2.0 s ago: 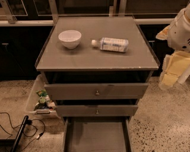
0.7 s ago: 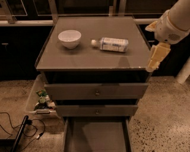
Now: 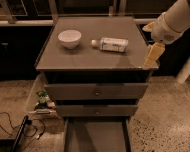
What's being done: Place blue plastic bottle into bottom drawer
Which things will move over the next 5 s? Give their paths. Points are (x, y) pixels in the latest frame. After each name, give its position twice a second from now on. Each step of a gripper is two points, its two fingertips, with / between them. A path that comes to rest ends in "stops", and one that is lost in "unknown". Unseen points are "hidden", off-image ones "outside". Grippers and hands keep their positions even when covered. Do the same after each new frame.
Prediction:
white robot gripper with yellow fingers: (145, 68)/(143, 29) (140, 62)/(141, 27) (135, 59)/(135, 29) (130, 57)/(128, 30) (125, 54)/(122, 28) (121, 53)/(118, 28) (118, 54)/(117, 31) (117, 55)/(116, 34) (114, 52)/(114, 38) (114, 49)/(114, 38) (115, 47)/(115, 37)

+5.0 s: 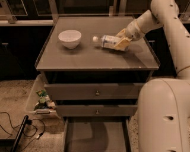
clear plastic bottle with blue and white label: (112, 43) (121, 35) (130, 27) (133, 44) (133, 79) (128, 86) (126, 96) (119, 115) (114, 124) (112, 125) (109, 128)
white robot gripper with yellow fingers: (115, 47)/(115, 37) (125, 43)/(126, 28) (134, 38)/(136, 20) (135, 55)/(137, 35) (136, 90)/(138, 71) (134, 96)/(135, 77) (130, 107)/(131, 89) (123, 125)/(124, 109) (117, 132)/(118, 118) (115, 133)/(117, 120) (112, 135)/(114, 123)

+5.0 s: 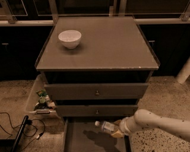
clear plastic bottle with blue and white label: (109, 128) (108, 130) (106, 131) (104, 132) (102, 134) (103, 134) (104, 134) (104, 135) (103, 135) (103, 137) (102, 139)
white robot gripper with yellow fingers: (112, 135)/(114, 123) (111, 137)/(114, 124) (109, 138)/(112, 126) (107, 139)/(110, 128) (105, 140)/(107, 130) (106, 141)/(109, 130) (107, 141)/(110, 131) (106, 142)/(109, 131) (106, 142)/(108, 131) (105, 143)/(108, 132) (104, 145)/(107, 133)

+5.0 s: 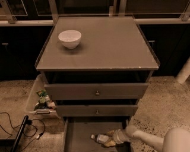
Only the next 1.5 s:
white robot gripper with yellow fingers: (104, 145)/(107, 133) (106, 151)/(112, 127) (110, 151)/(116, 127) (115, 151)/(120, 127)

